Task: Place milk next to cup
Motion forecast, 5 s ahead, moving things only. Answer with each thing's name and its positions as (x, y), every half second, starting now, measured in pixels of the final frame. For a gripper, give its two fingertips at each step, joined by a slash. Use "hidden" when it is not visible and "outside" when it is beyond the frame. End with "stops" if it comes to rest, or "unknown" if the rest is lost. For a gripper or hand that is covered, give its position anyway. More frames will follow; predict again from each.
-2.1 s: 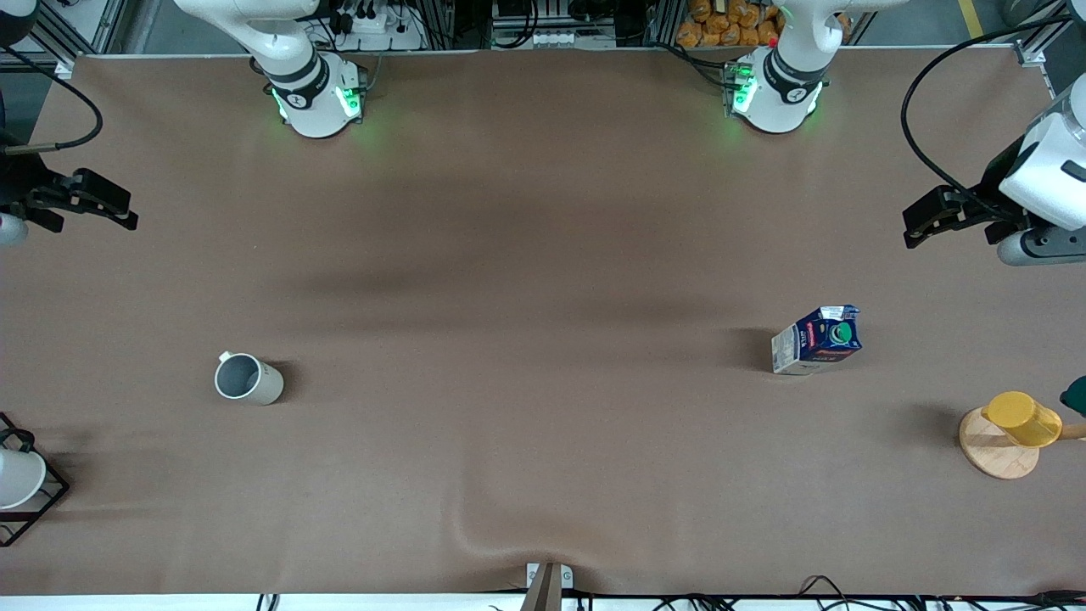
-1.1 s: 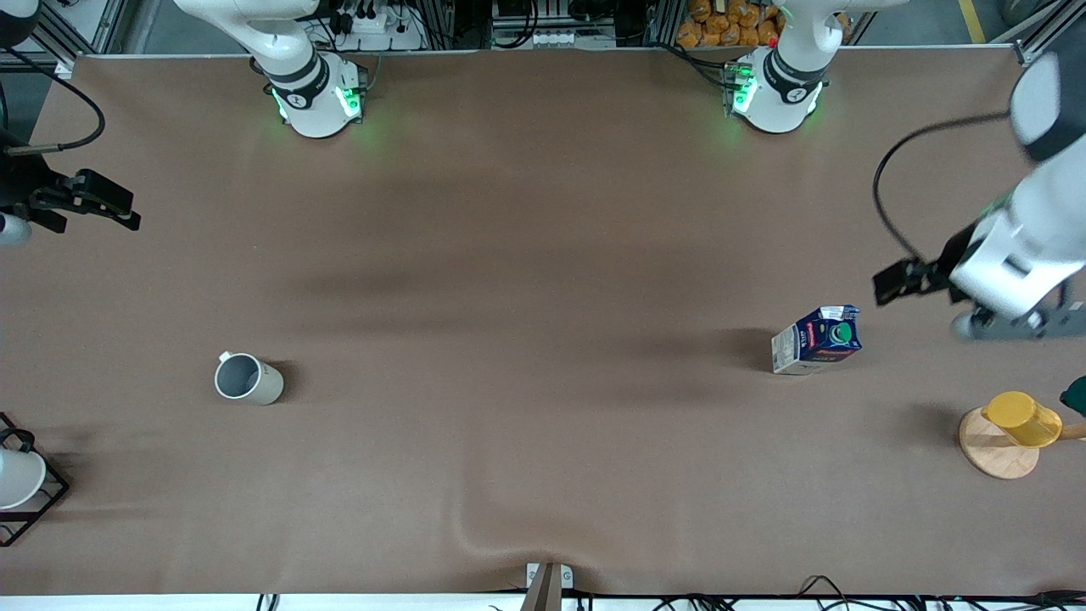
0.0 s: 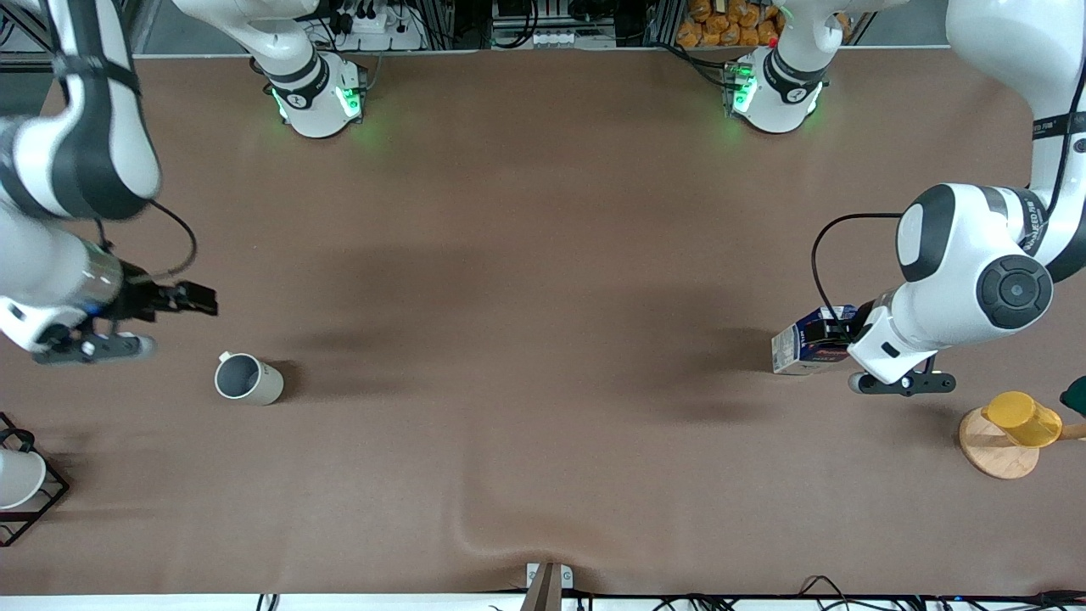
grey mug: (248, 378) (248, 378) (248, 378) (250, 381) (257, 386) (297, 394) (397, 379) (485, 347) (509, 329) stops
blue and white milk carton: (816, 339) (816, 339) (816, 339) (815, 341) (813, 342) (806, 345) (791, 344) (786, 341) (787, 337) (777, 335) (742, 327)
robot's left gripper: (812, 339)/(866, 337) (811, 334)/(865, 333) (808, 332)/(861, 331) (817, 332)/(846, 331) (821, 334)/(843, 333) (810, 332)/(832, 332) (795, 326)/(819, 326) (792, 325)/(816, 326) (796, 321)/(820, 322) (785, 319)/(810, 320) (752, 310)/(777, 310)
robot's right gripper: (155, 315)/(212, 309) (220, 362)/(271, 355) (248, 377)/(286, 369) (265, 376)/(268, 375) (264, 378)/(267, 377) (300, 386)/(302, 385) (402, 359)/(404, 358) (493, 323)/(494, 322) (519, 311)/(521, 310) (508, 324)/(536, 307) (420, 337)/(472, 317)

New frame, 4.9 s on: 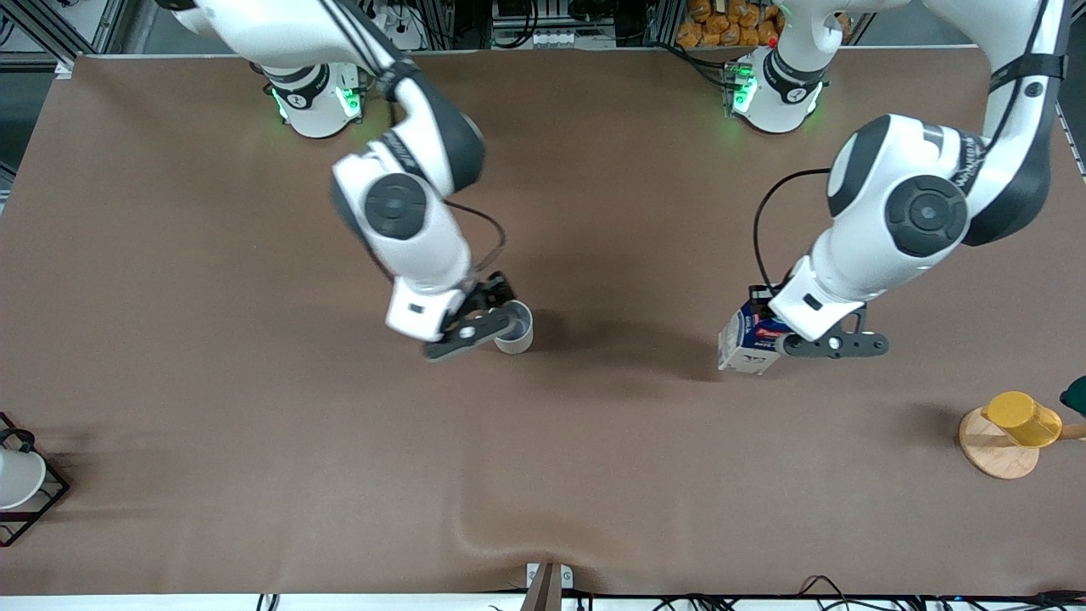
blue and white milk carton: (755, 331) (687, 311) (604, 287) (567, 280) (552, 279) (535, 273) (520, 272) stops
robot's left gripper: (761, 313)/(785, 313) (690, 288)/(713, 287) (588, 262)/(610, 259) (554, 260)/(575, 258) (540, 256)/(562, 254) (523, 247)/(544, 247) (511, 252)/(532, 252) (509, 254)/(530, 253) (492, 255)/(540, 253) (557, 263)/(616, 254) (693, 290)/(757, 277)
robot's right gripper: (446, 333)/(496, 311) (306, 341)/(362, 326) (183, 305)/(245, 290) (78, 261)/(146, 256) (59, 238)/(125, 240) (52, 231)/(119, 233) (50, 226)/(118, 228) stops

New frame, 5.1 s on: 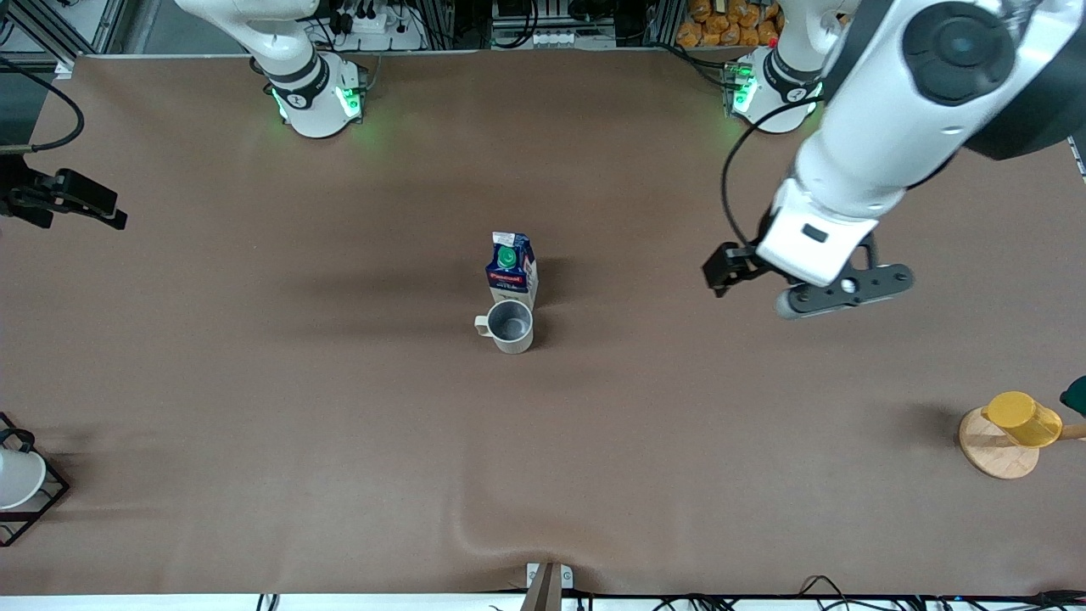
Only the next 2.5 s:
robot's left gripper: (717, 291)/(782, 277) (826, 280)/(897, 273) (847, 277)/(918, 271) (864, 257)/(938, 250) (874, 241)/(947, 233) (894, 235)/(967, 229)

